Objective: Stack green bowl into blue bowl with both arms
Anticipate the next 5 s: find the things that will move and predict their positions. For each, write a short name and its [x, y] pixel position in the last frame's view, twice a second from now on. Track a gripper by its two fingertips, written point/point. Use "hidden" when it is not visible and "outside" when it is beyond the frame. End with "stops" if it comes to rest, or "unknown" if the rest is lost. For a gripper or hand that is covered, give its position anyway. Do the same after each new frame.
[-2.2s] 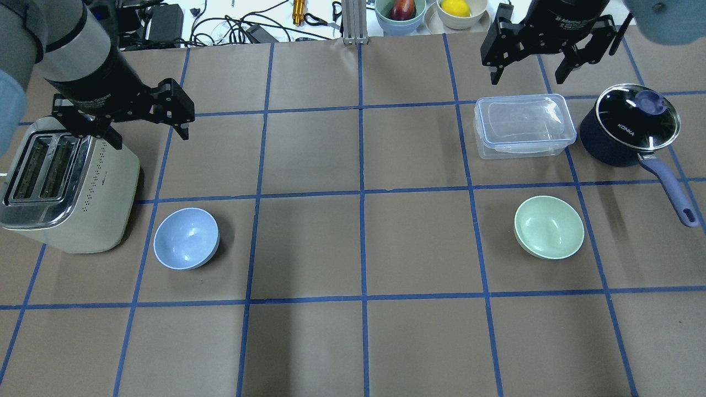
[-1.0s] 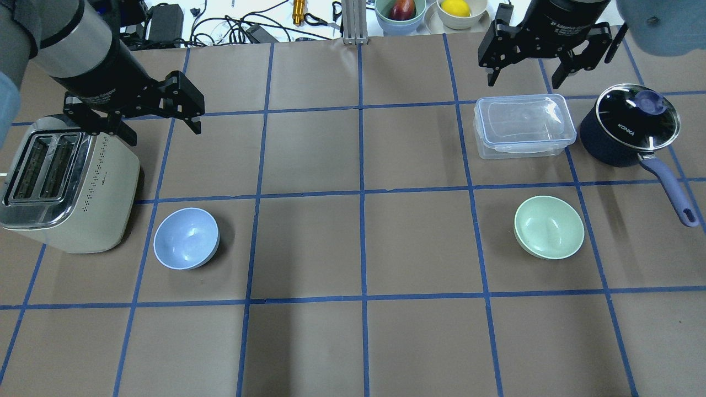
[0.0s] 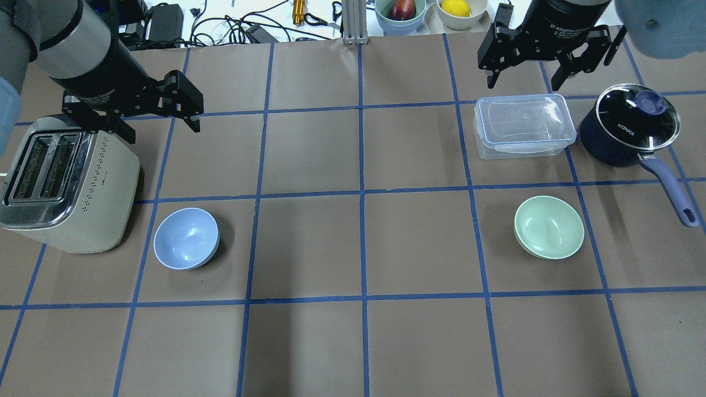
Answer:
blue bowl: [186, 238] [186, 238] [186, 238] [186, 238] [186, 238] [186, 238] [194, 231] [205, 220] [216, 210] [275, 188] [338, 185]
robot's left gripper: [136, 137]/[195, 127] [132, 135]/[191, 127] [79, 151]/[134, 144] [107, 192]/[154, 185] [124, 225]/[166, 216] [142, 244]/[181, 235] [150, 245]/[180, 239] [161, 243]/[171, 241] [182, 225]/[184, 225] [247, 198]/[249, 198] [310, 199]/[311, 198]

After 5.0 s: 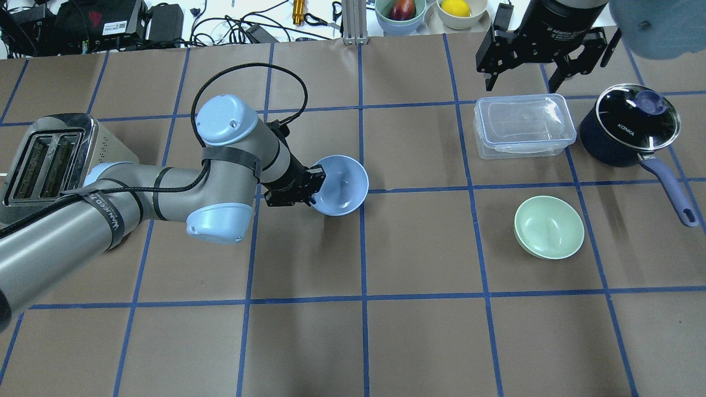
blue bowl: [338, 185] [356, 185] stops
green bowl: [549, 227] [549, 227] [549, 227] [549, 227] [549, 227] [549, 227] [552, 228] [532, 191] [469, 152] [426, 157] [384, 163]
robot's left gripper: [309, 200]/[311, 199] [331, 199]/[334, 197] [300, 172]/[326, 161] [192, 168]/[236, 163] [102, 148]/[160, 140] [140, 128]/[198, 118] [148, 136]/[205, 131] stops
robot's right gripper: [490, 86]/[548, 88] [499, 85]/[557, 84] [505, 103]/[560, 97] [508, 192]/[555, 188] [501, 254]/[542, 247] [508, 249]/[536, 244] [520, 238]/[522, 238] [496, 200]/[499, 199] [431, 156]/[433, 155] [350, 142]/[353, 142] [331, 168]/[333, 167]

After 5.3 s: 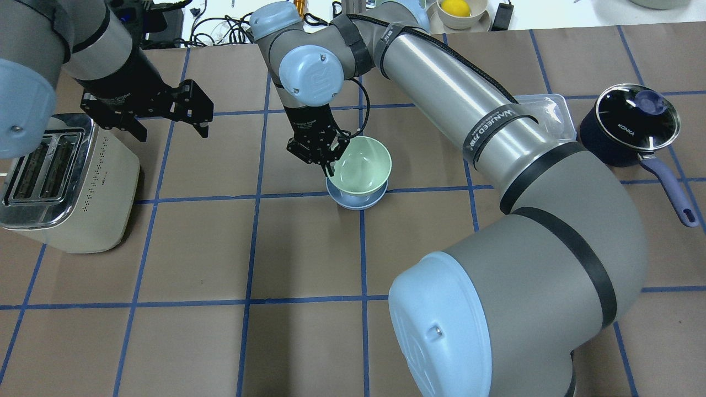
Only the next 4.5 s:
robot's right gripper: [330, 173]/[332, 173] [326, 176]/[336, 175] [315, 168]/[346, 165] [329, 124]/[374, 120] [389, 104]/[441, 99] [468, 137]/[522, 131] [493, 134]/[553, 126] [491, 123]/[551, 113] stops

